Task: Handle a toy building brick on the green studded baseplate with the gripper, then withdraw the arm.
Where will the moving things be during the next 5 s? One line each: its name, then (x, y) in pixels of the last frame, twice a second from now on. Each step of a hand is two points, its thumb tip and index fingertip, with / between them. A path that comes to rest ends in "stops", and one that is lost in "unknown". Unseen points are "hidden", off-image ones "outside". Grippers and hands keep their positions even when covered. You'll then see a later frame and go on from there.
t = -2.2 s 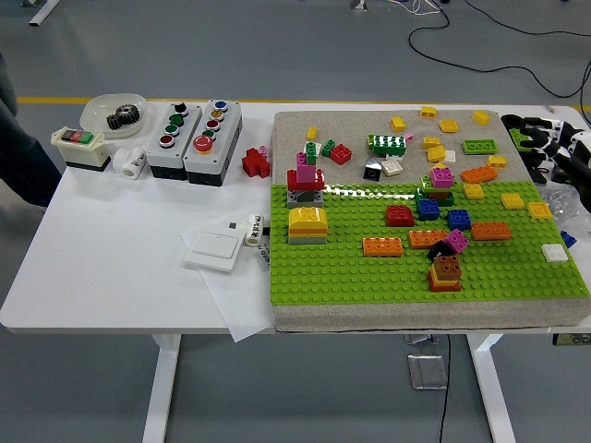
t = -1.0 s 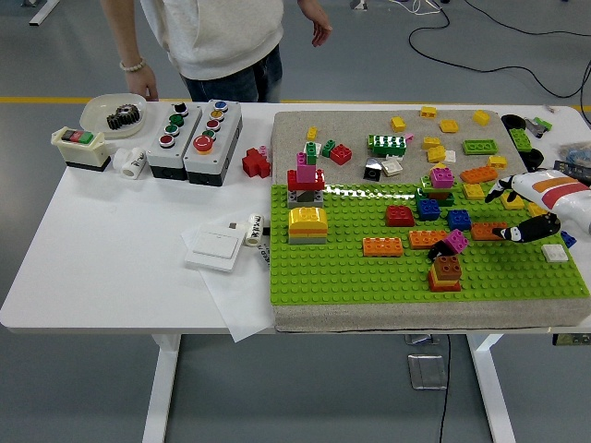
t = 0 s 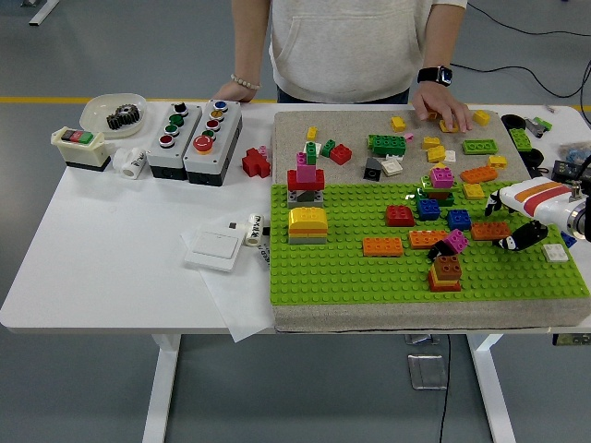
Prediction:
long orange toy brick: (490, 231) (490, 231) (490, 231) (489, 231) (489, 230) (489, 231) (488, 231) (488, 231) (488, 229) (490, 225) (488, 212)
robot hand: (493, 243)/(486, 215) (493, 247)/(488, 219) (491, 247)/(488, 222) (490, 246)/(488, 222) (489, 245)/(488, 221) (488, 243)/(489, 221) (485, 241)/(488, 222) (484, 240)/(486, 221) (482, 238)/(488, 220) (483, 233)/(492, 216) (481, 222)/(490, 203)
human hand on the right: (423, 118)/(450, 128) (423, 128)/(454, 147) (420, 133)/(451, 150) (421, 133)/(451, 149) (422, 131)/(452, 149) (422, 126)/(454, 144) (422, 123)/(455, 143) (421, 126)/(454, 146) stops

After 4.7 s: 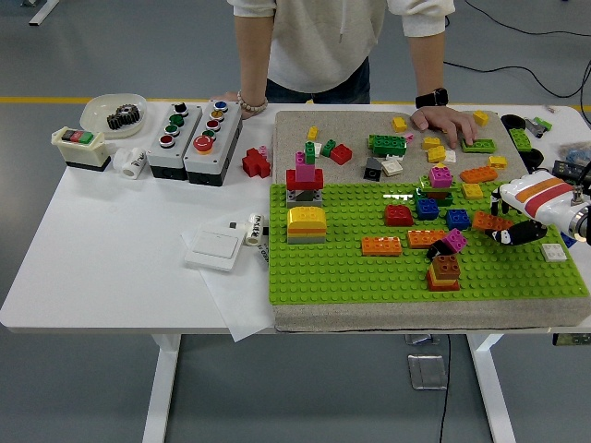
long orange toy brick: (492, 223) (486, 205) (460, 222) (452, 238) (445, 251) (442, 257) (446, 258) stops
robot hand: (485, 232)/(494, 214) (479, 216)/(487, 196) (456, 235)/(459, 211) (449, 251)/(450, 226) (442, 263)/(442, 238) (439, 269)/(439, 244) (443, 270)/(441, 246) (446, 272)/(443, 247) stops

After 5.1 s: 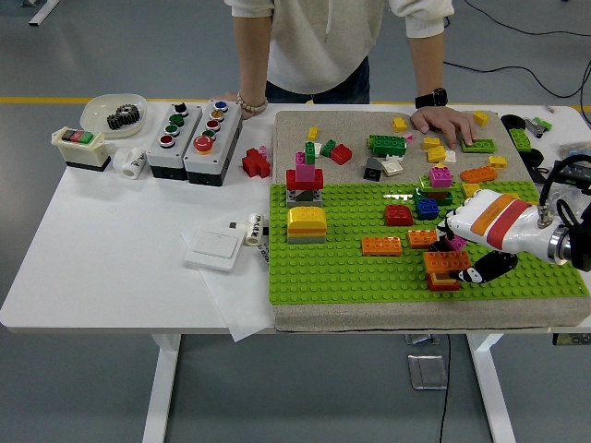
robot hand: (450, 274)/(442, 247) (450, 274)/(440, 243) (437, 268)/(430, 230) (419, 238)/(419, 199) (418, 237)/(421, 200) (430, 257)/(431, 224) (435, 273)/(437, 240) (437, 276)/(441, 246) (439, 281)/(440, 257) (441, 285)/(444, 262) (442, 286)/(444, 264)

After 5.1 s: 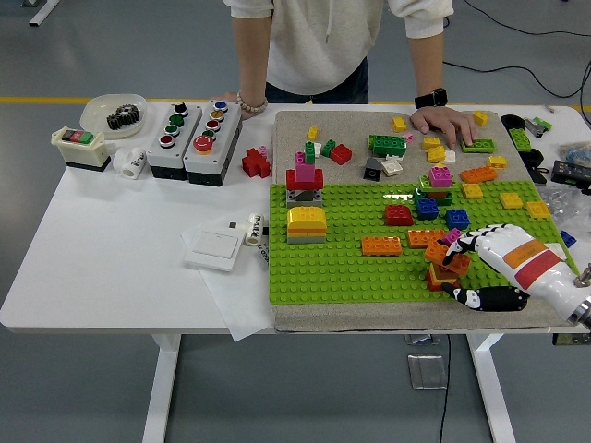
human hand on the right: (424, 130)/(453, 149) (424, 130)/(453, 149) (424, 130)/(453, 149) (424, 130)/(453, 149) (423, 130)/(453, 149) (417, 121)/(448, 148) (413, 119)/(448, 149) (411, 121)/(449, 150) (411, 125)/(448, 151) (411, 131)/(447, 152) (413, 131)/(446, 152)

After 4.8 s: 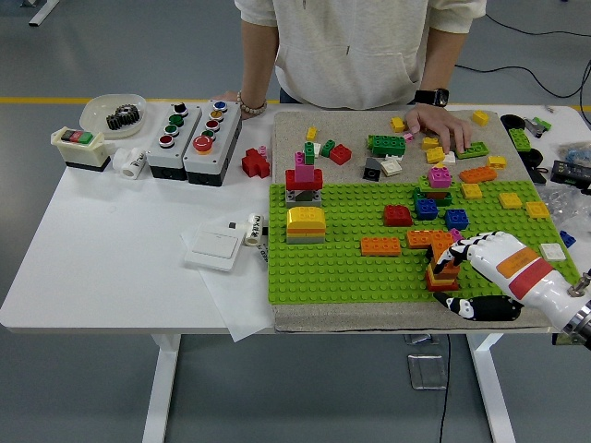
robot hand: (434, 295)/(435, 272) (431, 283)/(431, 260) (423, 287)/(424, 264) (424, 288)/(425, 267) (426, 288)/(427, 267) (429, 287)/(430, 264) (429, 293)/(430, 270) (430, 281)/(433, 255) (445, 217)/(454, 175) (472, 159)/(495, 103) (496, 146)/(502, 116)
human hand on the left: (238, 113)/(211, 103) (238, 113)/(211, 103) (238, 113)/(211, 103) (238, 113)/(211, 103) (238, 113)/(211, 103) (238, 113)/(211, 103) (238, 113)/(211, 103) (238, 113)/(211, 103) (238, 113)/(211, 103) (238, 113)/(211, 103) (226, 101)/(203, 103)
human hand on the right: (413, 131)/(446, 152) (414, 132)/(447, 152) (414, 132)/(447, 152) (415, 132)/(447, 153) (414, 132)/(447, 153) (414, 132)/(446, 152) (415, 132)/(447, 153) (416, 130)/(448, 152) (423, 120)/(451, 149) (438, 113)/(459, 140) (436, 96)/(447, 117)

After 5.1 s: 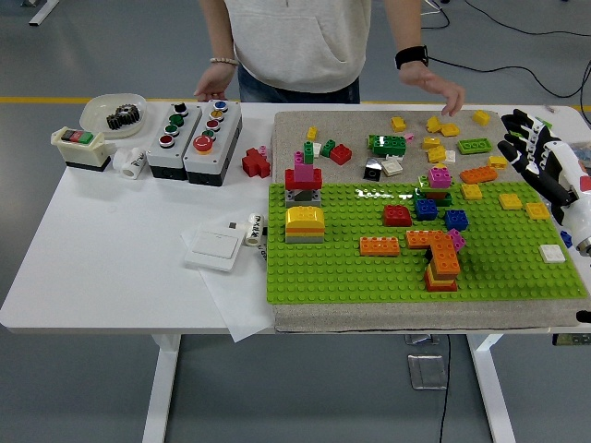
robot hand: (500, 144)/(503, 117) (508, 140)/(502, 117) (514, 136)/(503, 117) (517, 136)/(503, 117) stops
human hand on the left: (224, 100)/(202, 102) (65, 12)/(76, 31) outside outside outside outside outside outside outside outside outside
human hand on the right: (436, 93)/(445, 114) (137, 26)/(142, 41) outside outside outside outside outside outside outside outside outside

